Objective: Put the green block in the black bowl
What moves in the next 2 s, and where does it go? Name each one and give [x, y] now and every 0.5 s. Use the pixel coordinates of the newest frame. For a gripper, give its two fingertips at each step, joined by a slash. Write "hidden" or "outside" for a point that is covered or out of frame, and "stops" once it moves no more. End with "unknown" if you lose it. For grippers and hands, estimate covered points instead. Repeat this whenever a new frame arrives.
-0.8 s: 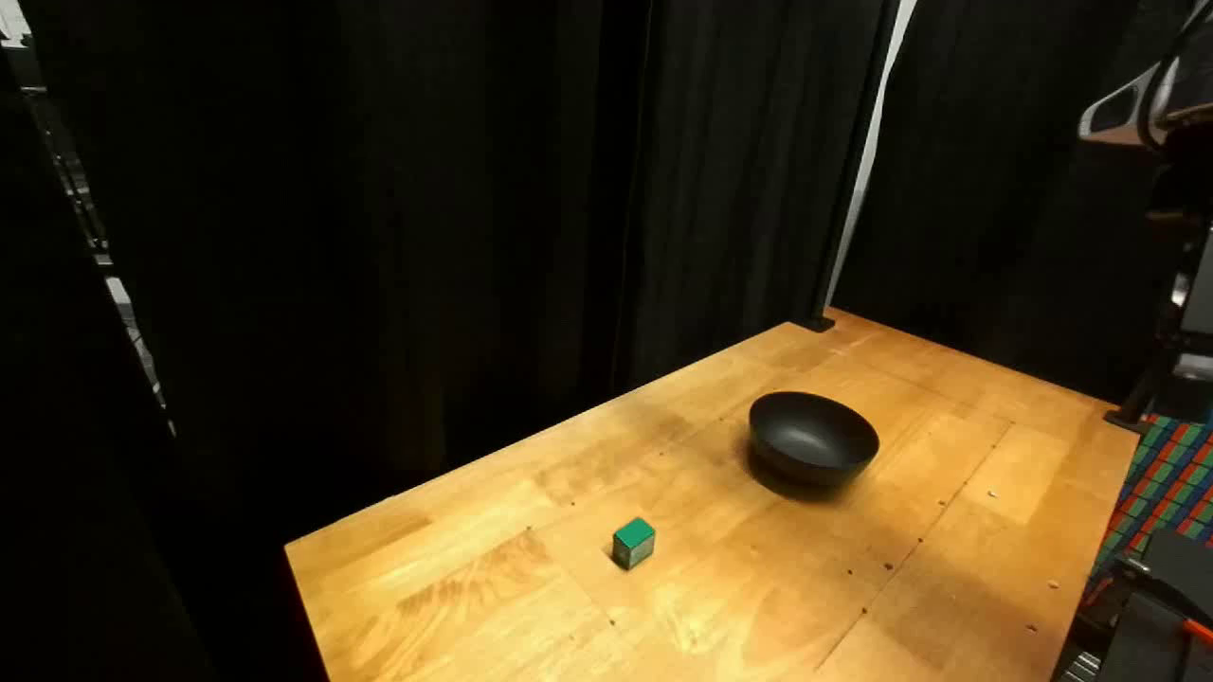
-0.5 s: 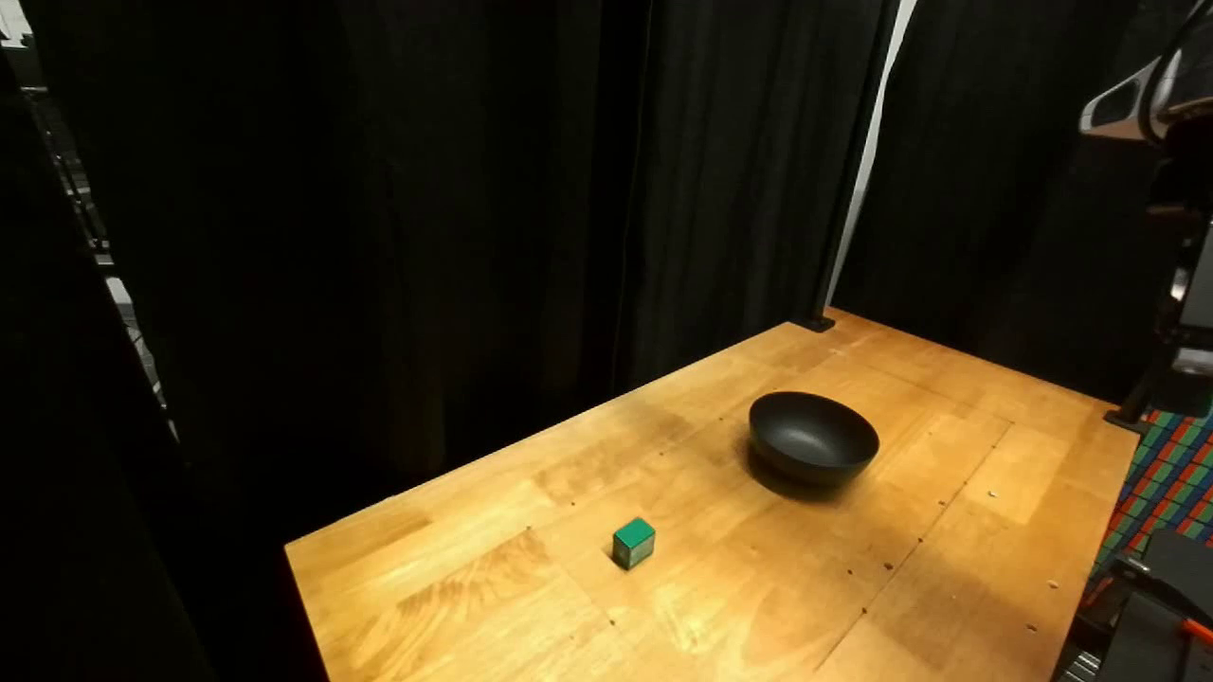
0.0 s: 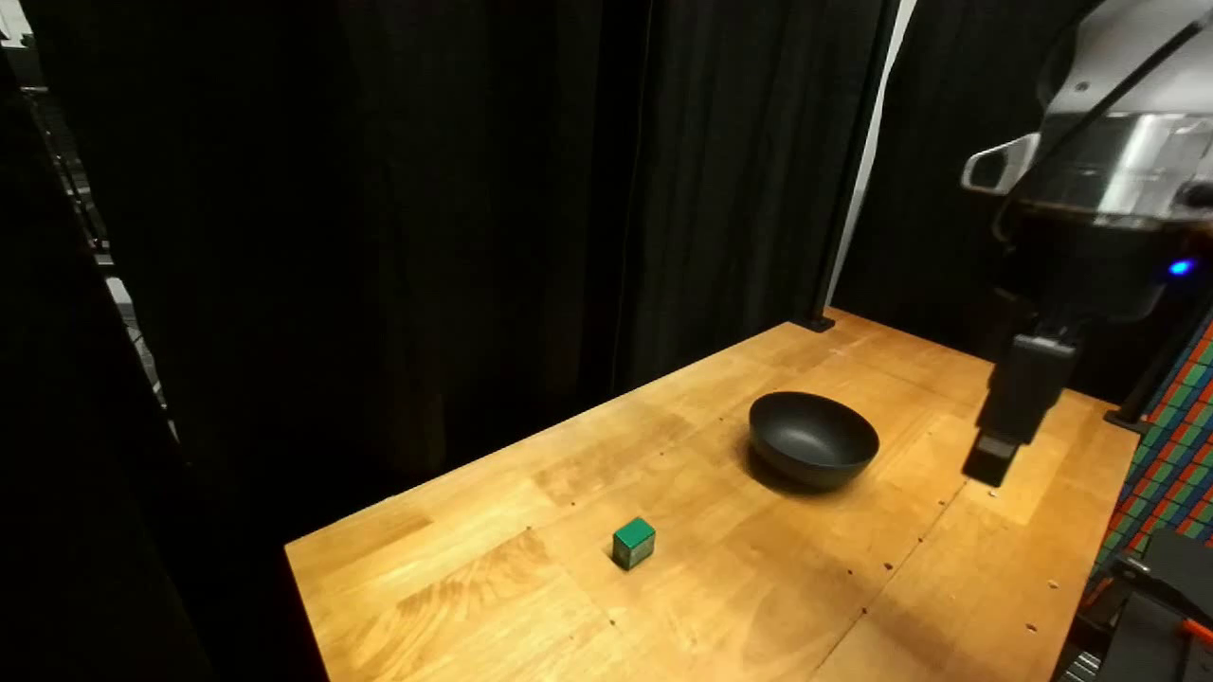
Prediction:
robot gripper: [982, 477]/[991, 428] [768, 534]/[794, 483] [708, 549]/[736, 503] [659, 562]/[687, 519] [610, 574]/[639, 536]

